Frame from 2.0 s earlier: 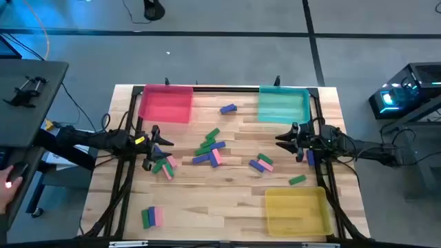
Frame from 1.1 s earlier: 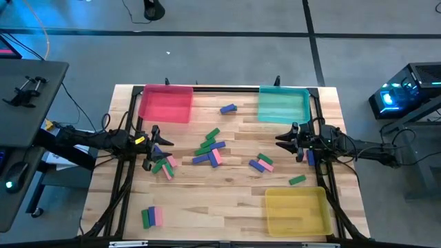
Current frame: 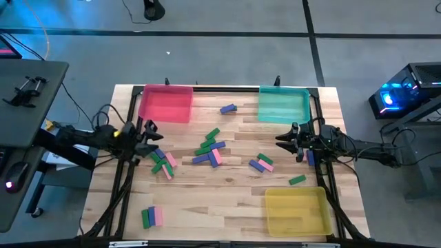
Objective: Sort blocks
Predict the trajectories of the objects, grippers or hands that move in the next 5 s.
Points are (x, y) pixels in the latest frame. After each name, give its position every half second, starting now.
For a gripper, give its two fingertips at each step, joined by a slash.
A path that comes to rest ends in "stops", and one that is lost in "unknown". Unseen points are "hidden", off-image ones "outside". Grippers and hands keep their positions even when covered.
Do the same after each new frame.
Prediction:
blue block: (201, 158) (201, 158) (201, 158) (201, 158) (202, 158) (203, 158) (203, 158) (199, 150) (191, 132) (183, 113) (177, 105)
robot's left gripper: (163, 138)/(159, 146) (178, 136)/(177, 145) (195, 153)/(194, 162) (193, 159)/(195, 167) (194, 159)/(197, 167) (194, 156)/(197, 163) (197, 158)/(199, 165) (198, 159)/(200, 162) (196, 165)/(196, 168) (183, 118)/(185, 121) (168, 107)/(170, 109)

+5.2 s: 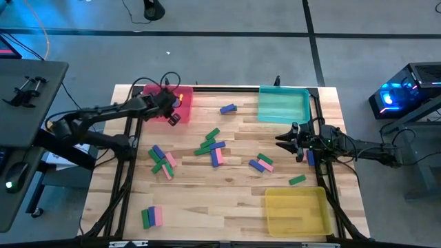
robot's left gripper: (168, 106)/(171, 108) (165, 103)/(172, 109) (179, 105)/(184, 112) (195, 133)/(195, 143) (195, 149)/(194, 160) stops
robot's right gripper: (275, 143)/(275, 138) (275, 143)/(275, 138) (275, 143)/(275, 138) (275, 143)/(275, 138) (278, 140)/(276, 136) (281, 156)/(279, 150) (261, 156)/(260, 150) (262, 166)/(265, 161) (273, 170)/(278, 162) (269, 171)/(273, 164) (267, 171)/(271, 164)

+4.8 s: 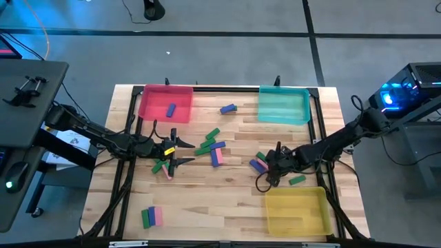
pink block: (264, 165) (265, 164) hidden hidden hidden (283, 110) hidden (283, 110) stops
robot's right gripper: (267, 172)/(271, 164) (269, 169)/(270, 167) (270, 149)/(271, 148) (282, 115)/(283, 114) (285, 112)/(286, 112) (285, 110)/(290, 108) (272, 112)/(279, 108) (257, 148)/(261, 141) (261, 159)/(267, 150) (262, 163)/(267, 154) (264, 156)/(266, 154)

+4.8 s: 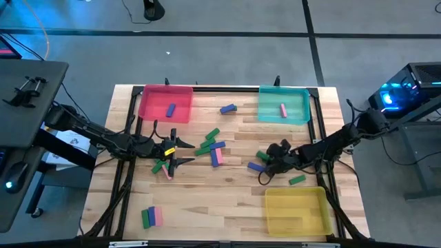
green block: (264, 157) (259, 165) (271, 190) (284, 207) (287, 209) stops
robot's left gripper: (195, 148)/(195, 159) (195, 148)/(195, 159) (195, 148)/(195, 159) (196, 147)/(195, 158) (196, 146)/(195, 157) (196, 146)/(195, 157) (196, 162)/(194, 174) (197, 176)/(195, 187) (168, 199)/(168, 209) (163, 220)/(164, 226) (174, 212)/(175, 218)
robot's right gripper: (266, 159)/(269, 154) (254, 158)/(256, 156) (274, 200)/(274, 197) (288, 211)/(290, 208) (289, 213)/(293, 209) (270, 192)/(272, 186) (233, 185)/(234, 177) (219, 179)/(220, 172) (218, 172)/(219, 165) stops

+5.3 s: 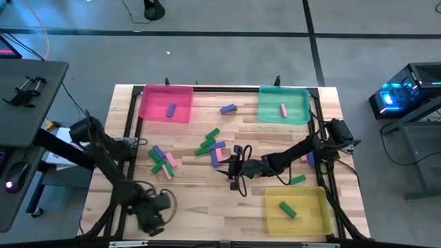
pink block: hidden hidden hidden (172, 215) (172, 215) (172, 215) (175, 214) hidden (183, 199) (191, 185) (200, 178)
robot's left gripper: (158, 215)/(159, 221) (145, 212)/(148, 218) (163, 204)/(165, 210) (169, 203)/(170, 209) (165, 222)/(168, 227) (163, 218)/(171, 225) (162, 219)/(167, 224) (167, 224)/(169, 226) (175, 201)/(176, 204) (196, 177)/(196, 180) (209, 170)/(209, 173)
robot's right gripper: (218, 170)/(219, 163) (218, 169)/(219, 163) (218, 169)/(219, 163) (218, 169)/(219, 163) (218, 168)/(219, 161) (218, 168)/(219, 161) (218, 168)/(219, 161) (219, 169)/(219, 162) (227, 174)/(227, 167) (226, 179)/(226, 171) (223, 175)/(225, 165)

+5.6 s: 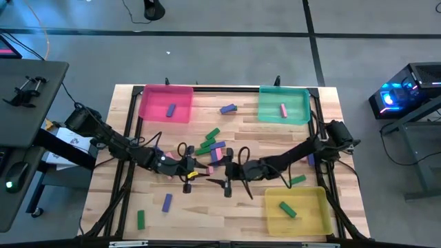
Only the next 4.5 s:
pink block: (210, 169) (220, 160) hidden (273, 107) (274, 110) hidden (274, 110) stops
robot's left gripper: (210, 170)/(209, 173) (210, 165)/(210, 172) (208, 165)/(209, 173) (208, 164)/(209, 173) (208, 164)/(209, 173) (208, 164)/(209, 173) (196, 182)/(196, 191) (174, 197)/(175, 205) (159, 192)/(165, 197) (151, 168)/(160, 173)
robot's right gripper: (207, 178)/(208, 166) (215, 155)/(216, 152) (262, 103)/(264, 101) (271, 107)/(273, 105) (272, 107)/(279, 103) (261, 113)/(267, 106) (231, 155)/(236, 145) (223, 159)/(227, 149) stops

